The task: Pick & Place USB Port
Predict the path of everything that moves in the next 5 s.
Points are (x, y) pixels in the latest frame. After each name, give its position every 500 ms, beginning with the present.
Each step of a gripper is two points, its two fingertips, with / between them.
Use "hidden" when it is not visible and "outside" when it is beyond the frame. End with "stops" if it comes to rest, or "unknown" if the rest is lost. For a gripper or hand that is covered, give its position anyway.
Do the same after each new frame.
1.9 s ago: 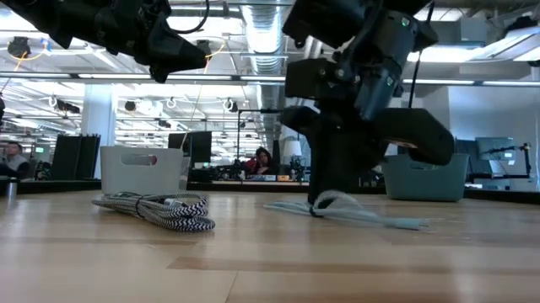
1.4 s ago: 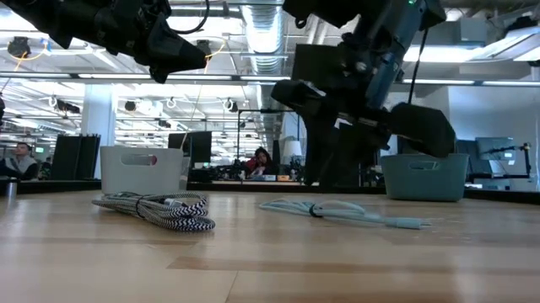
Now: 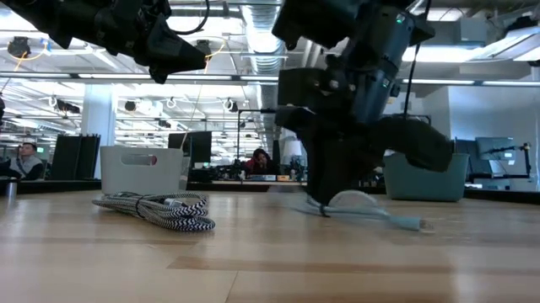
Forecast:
white USB cable: (354, 211) (346, 213) (345, 215) (345, 215) (345, 216) (339, 215) (322, 191) (308, 92) (335, 68) (380, 97) (389, 131)
robot's right gripper: (322, 218)/(316, 215) (337, 223)/(337, 223) (324, 176)/(323, 176) (323, 166)/(311, 163) (334, 189)/(305, 182) (343, 231)/(325, 226) (327, 197)/(326, 197) (309, 93)/(309, 93) (344, 58)/(344, 58) (385, 101)/(385, 101) (404, 136)/(404, 136)

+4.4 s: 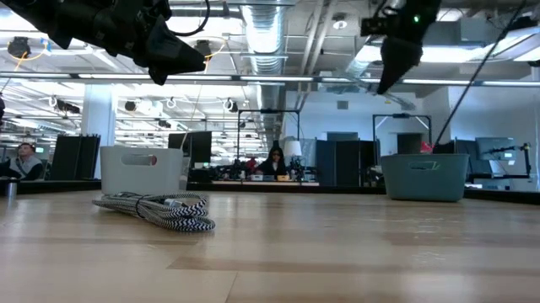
white USB cable: (378, 90) (387, 124) (396, 159) (397, 167) stops
robot's left gripper: (204, 67)/(202, 61) (204, 67)/(202, 61) (204, 68)/(202, 61) (204, 68)/(202, 62) (204, 69)/(202, 62) (204, 69)/(202, 63) (197, 58)/(192, 49) (186, 62)/(177, 55) (196, 47)/(185, 40) (185, 108)/(172, 106) (164, 124)/(147, 124)
robot's right gripper: (379, 93)/(379, 93) (401, 129)/(401, 129) (414, 163)/(414, 163) (417, 178)/(417, 178) (416, 168)/(418, 167) (404, 122)/(406, 123) (355, 19)/(354, 25) outside (354, 13)/(350, 17) (351, 29)/(347, 33) (342, 47)/(340, 50)

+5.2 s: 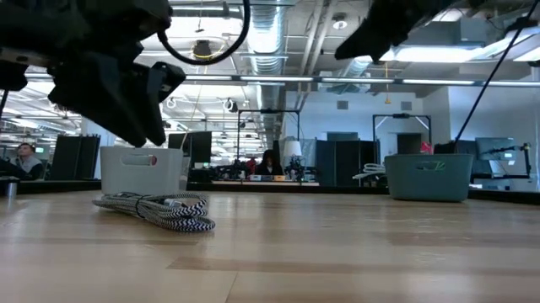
black-and-white braided cable: (156, 211) (156, 211) (156, 211) (156, 211) (156, 211) (164, 198) (193, 118) (181, 80) (152, 133) hidden hidden
robot's left gripper: (160, 140)/(142, 142) (143, 162)/(121, 163) (150, 147)/(129, 144) (177, 145)/(161, 145) (155, 197)/(118, 203) (140, 208)/(129, 210) (190, 114)/(190, 115) (179, 80)/(179, 80) (147, 144)/(148, 144) (143, 159)/(145, 159) (161, 140)/(166, 139)
robot's right gripper: (337, 56)/(336, 59) (328, 74)/(327, 77) (327, 73)/(327, 75) (327, 73)/(327, 75) (327, 73)/(327, 75) (328, 73)/(327, 75) (329, 75)/(328, 77) stops

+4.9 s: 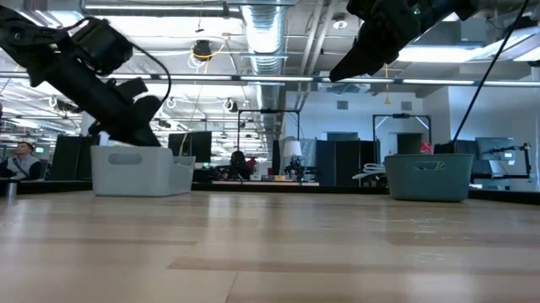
robot's left gripper: (152, 148)/(158, 148) (184, 99)/(186, 96) (175, 41)/(174, 38) (178, 26)/(178, 24) (195, 14)/(195, 12) (190, 6)/(190, 5) outside outside outside outside outside
robot's right gripper: (331, 77)/(330, 80) (330, 72)/(329, 75) outside/(354, 2) outside outside outside outside outside outside outside outside

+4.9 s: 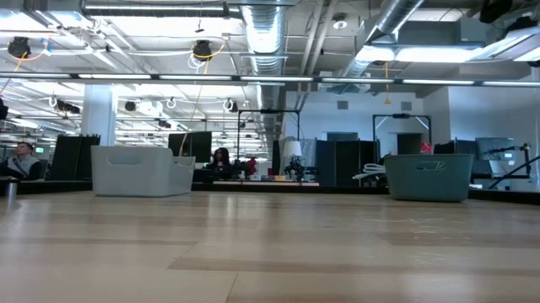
robot's left gripper: outside (128, 13)/(126, 11) (135, 51)/(134, 50) (136, 63)/(135, 62) (136, 63)/(135, 62) (136, 67)/(134, 66) (136, 68)/(134, 67) (136, 67)/(134, 66) (137, 73)/(135, 72) (138, 93)/(136, 93) (137, 112)/(135, 112)
robot's right gripper: outside outside/(445, 5) (439, 25)/(433, 30) (436, 36)/(430, 41) (433, 53)/(427, 58) (432, 67)/(426, 71) stops

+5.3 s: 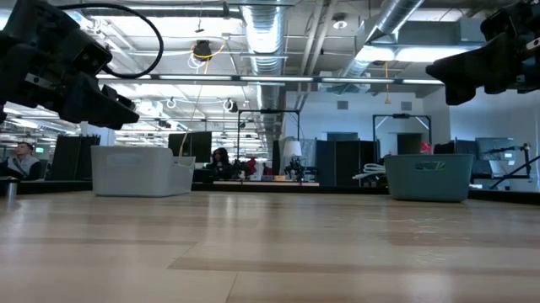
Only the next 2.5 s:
robot's left gripper: (136, 119)/(134, 119) (136, 115)/(135, 114) (136, 56)/(135, 55) (137, 54)/(135, 53) (139, 64)/(137, 63) (141, 88)/(140, 87)

